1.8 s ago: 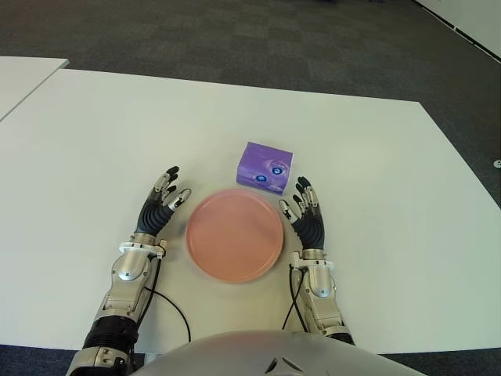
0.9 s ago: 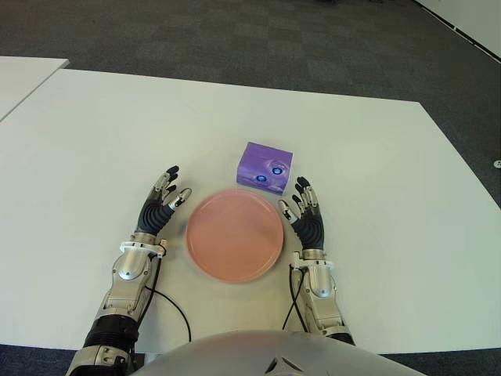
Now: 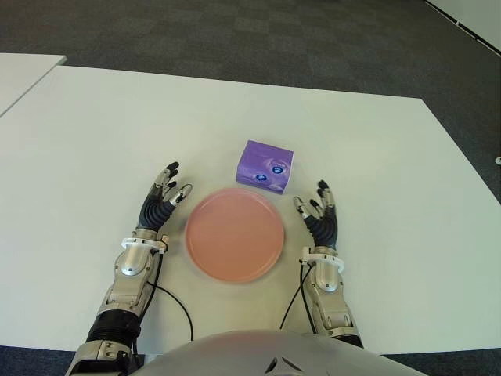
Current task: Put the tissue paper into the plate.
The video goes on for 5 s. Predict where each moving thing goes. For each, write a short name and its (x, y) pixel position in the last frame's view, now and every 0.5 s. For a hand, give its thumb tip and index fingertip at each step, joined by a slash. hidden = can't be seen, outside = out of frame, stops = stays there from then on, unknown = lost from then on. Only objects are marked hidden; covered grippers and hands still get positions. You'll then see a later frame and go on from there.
right robot hand: (296, 198)/(320, 182) (313, 174)/(354, 159) (304, 144)/(354, 113) (284, 117)/(333, 61) (270, 129)/(299, 72) (258, 148)/(271, 95) (256, 157)/(264, 109) (258, 157)/(265, 114) (262, 151)/(270, 111) (268, 142)/(279, 104) (263, 143)/(270, 104)

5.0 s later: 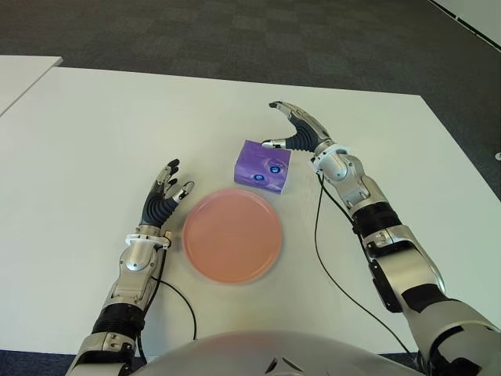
right robot hand: (263, 143)/(270, 104) (258, 158)/(258, 114) (252, 172)/(247, 125) (254, 177)/(250, 133) (253, 175)/(251, 133) (256, 168)/(258, 130) (257, 167)/(260, 129) (255, 167)/(258, 129) (254, 173)/(256, 135) (253, 179)/(253, 140) (252, 186)/(250, 146)

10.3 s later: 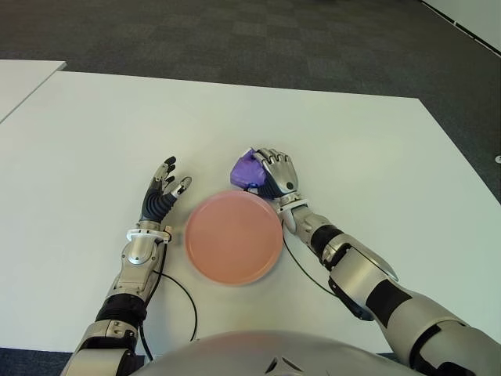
purple tissue pack: (258, 173) (258, 173) (259, 174) (264, 159) (273, 133) (258, 126) (244, 158) (235, 188) (234, 214) (232, 222) (233, 226)
right robot hand: (245, 189)/(253, 155) (246, 189)/(254, 155) (246, 189)/(255, 156) (252, 174)/(262, 139) (260, 148)/(274, 111) (245, 148)/(260, 101) (234, 184)/(241, 135) (226, 214)/(226, 166) (226, 235)/(221, 191) (226, 245)/(214, 200) (226, 249)/(213, 203)

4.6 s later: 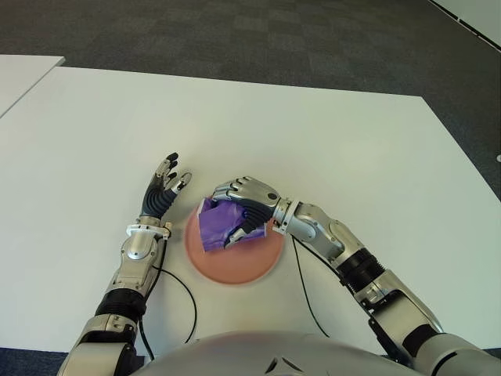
purple tissue pack: (232, 222) (233, 226) (236, 225) (240, 220) (243, 216) (240, 218) (237, 221) stops
right robot hand: (225, 246)/(213, 201) (227, 250)/(213, 203) (229, 247)/(215, 198) (231, 239)/(216, 186) (236, 228)/(222, 174) (249, 207)/(241, 157) (262, 186)/(261, 140) (281, 173)/(284, 131) (294, 175)/(299, 135) stops

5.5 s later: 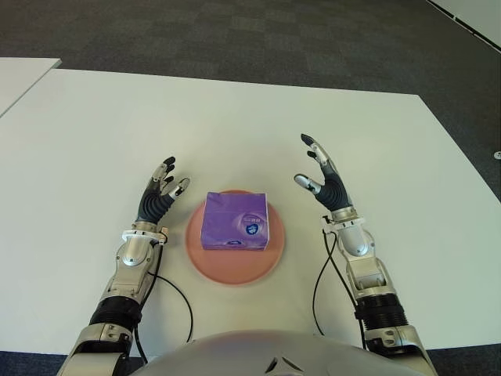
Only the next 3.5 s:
right robot hand: (296, 177)/(302, 136) (279, 186)/(299, 159) (282, 172)/(305, 149) (284, 171)/(307, 147) (287, 172)/(312, 146) (284, 187)/(308, 160) (282, 200)/(306, 171) (283, 202)/(308, 173)

